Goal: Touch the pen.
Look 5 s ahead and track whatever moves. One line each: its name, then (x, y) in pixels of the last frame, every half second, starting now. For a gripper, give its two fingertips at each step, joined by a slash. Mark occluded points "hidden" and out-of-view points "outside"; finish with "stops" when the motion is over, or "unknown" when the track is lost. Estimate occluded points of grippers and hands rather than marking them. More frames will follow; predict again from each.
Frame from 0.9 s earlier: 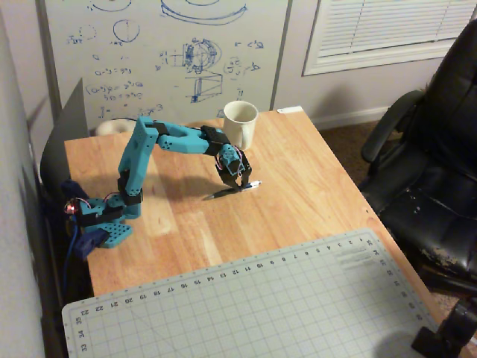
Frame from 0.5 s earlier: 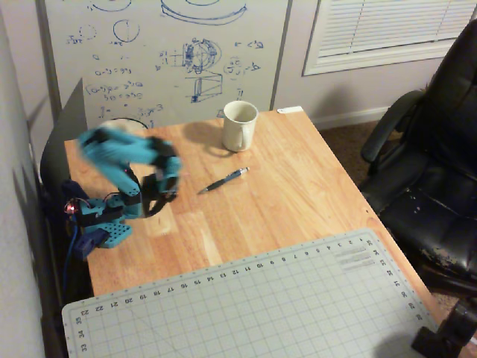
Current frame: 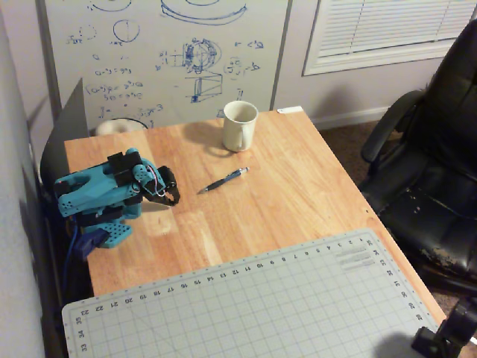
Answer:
black gripper: (174, 205)/(177, 203) (174, 205)/(177, 203) (174, 205)/(177, 203) (182, 199)/(186, 197) (197, 189)/(200, 187) (212, 179)/(215, 177) (214, 178)/(218, 176) (214, 182)/(218, 180) (215, 187)/(218, 185) stops

